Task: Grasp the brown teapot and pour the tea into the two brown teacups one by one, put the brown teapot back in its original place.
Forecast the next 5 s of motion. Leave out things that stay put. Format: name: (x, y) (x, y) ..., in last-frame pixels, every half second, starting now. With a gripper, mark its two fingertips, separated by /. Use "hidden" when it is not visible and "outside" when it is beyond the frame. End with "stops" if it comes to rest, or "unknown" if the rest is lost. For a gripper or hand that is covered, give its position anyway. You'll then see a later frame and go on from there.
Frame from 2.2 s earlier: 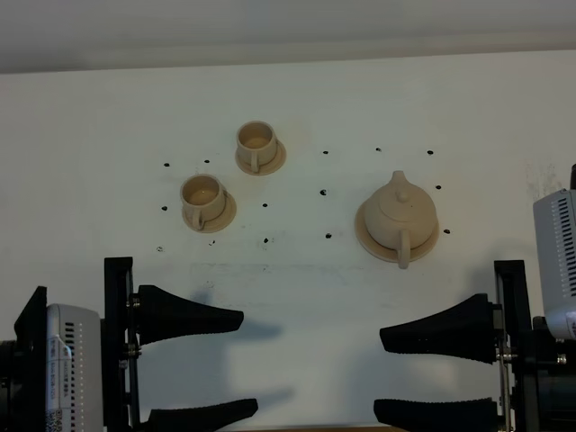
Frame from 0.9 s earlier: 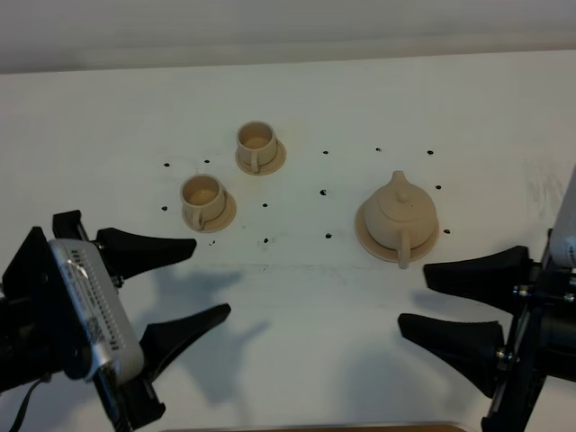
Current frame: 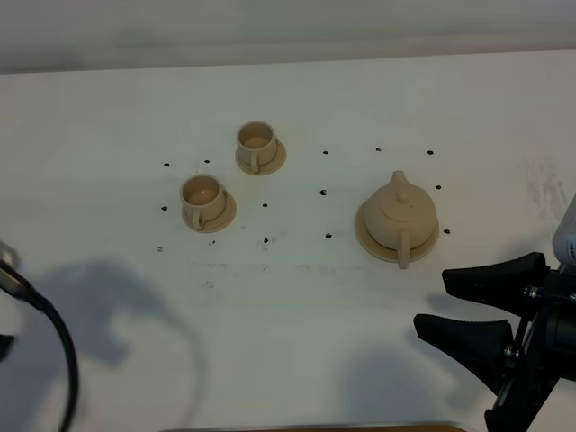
right gripper: (444, 282)/(415, 326) (443, 279)/(414, 322) (442, 280)/(413, 323) (449, 266)/(417, 304) (435, 234)/(400, 266) (426, 225)/(392, 251) (420, 221)/(385, 241) (415, 204)/(379, 216) (416, 204)/(380, 209) (423, 227)/(387, 228) (425, 241)/(389, 242)

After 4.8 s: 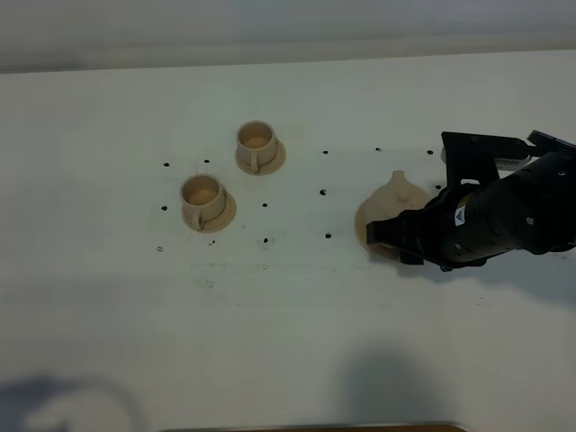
brown teapot: (400, 217) (400, 217) (400, 217) (400, 217) (400, 217) (400, 215) (400, 214) (402, 196) (379, 175) (349, 154) (320, 138)
right gripper: (426, 239)/(389, 240) (424, 243)/(389, 243) (423, 242)/(389, 242) (422, 241)/(390, 241) (419, 241)/(393, 241) (411, 242)/(400, 243) (409, 241)/(401, 242) (418, 223)/(410, 226) (399, 200)/(391, 203) (372, 176)/(365, 180) (346, 158)/(339, 163)

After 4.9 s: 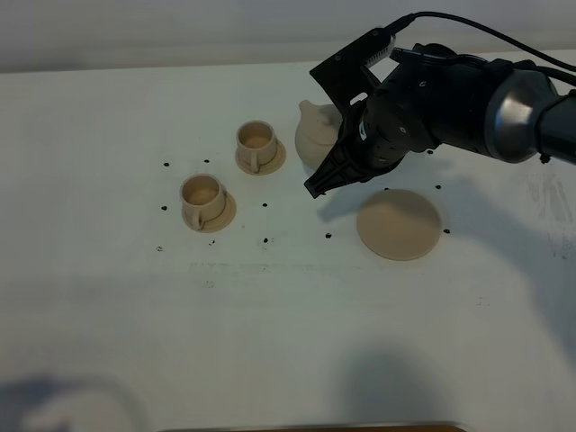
brown teapot: (327, 138) (305, 141) (303, 144) (302, 141) (310, 140) (303, 134) (295, 129) (300, 129) (301, 123) (300, 117) (301, 122)
right gripper: (352, 158)/(346, 162) (331, 159)/(325, 164) (332, 160)/(326, 166) (331, 156)/(326, 161) (340, 151)/(336, 158) (335, 143)/(330, 149) (328, 135)/(323, 141) (333, 133)/(330, 141) (333, 127)/(330, 134) (332, 119)/(330, 126) (332, 121)/(331, 129)

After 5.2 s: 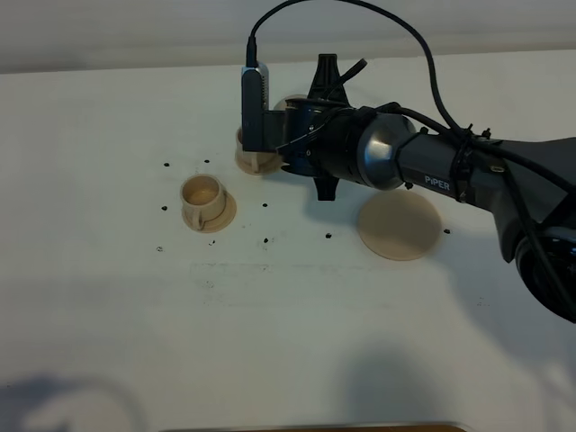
brown teapot: (301, 126) (304, 121) (304, 113) (303, 111) (302, 109) (298, 109) (296, 110) (292, 108) (294, 106) stops
right gripper: (332, 124)/(331, 131) (334, 118)/(334, 125) (334, 109)/(334, 117) (332, 106)/(332, 114) (330, 104)/(331, 111) (326, 103)/(327, 110) (323, 103)/(325, 110) (319, 100)/(321, 107) (320, 97)/(322, 105) stops

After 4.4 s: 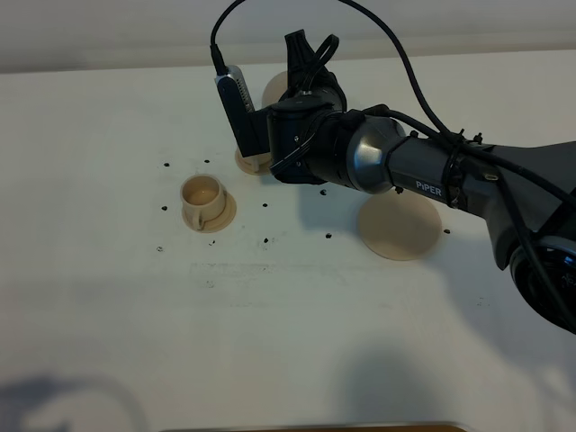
brown teapot: (295, 104) (295, 102) (295, 101) (295, 99) (295, 104) (293, 112) (301, 108) (313, 123) (314, 138) (295, 145) (270, 148)
right gripper: (320, 95)/(322, 103) (320, 94)/(322, 101) (320, 92)/(322, 99) (320, 90)/(322, 97) (321, 97)/(322, 104) (323, 108)/(323, 115) (333, 111)/(331, 118) (343, 133)/(339, 139) (342, 151)/(336, 156) (324, 154)/(320, 160) (304, 153)/(300, 160)

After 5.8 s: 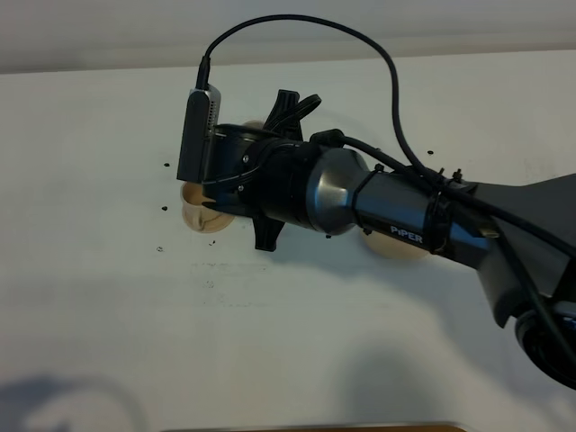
brown teapot: (252, 163) (251, 180) (249, 173) (246, 166) (244, 158) (242, 156) stops
right gripper: (284, 163)/(282, 170) (281, 175)/(281, 182) (277, 166)/(278, 173) (274, 157)/(275, 164) (271, 148)/(273, 155) (268, 144)/(270, 152) (265, 141)/(268, 149) stops

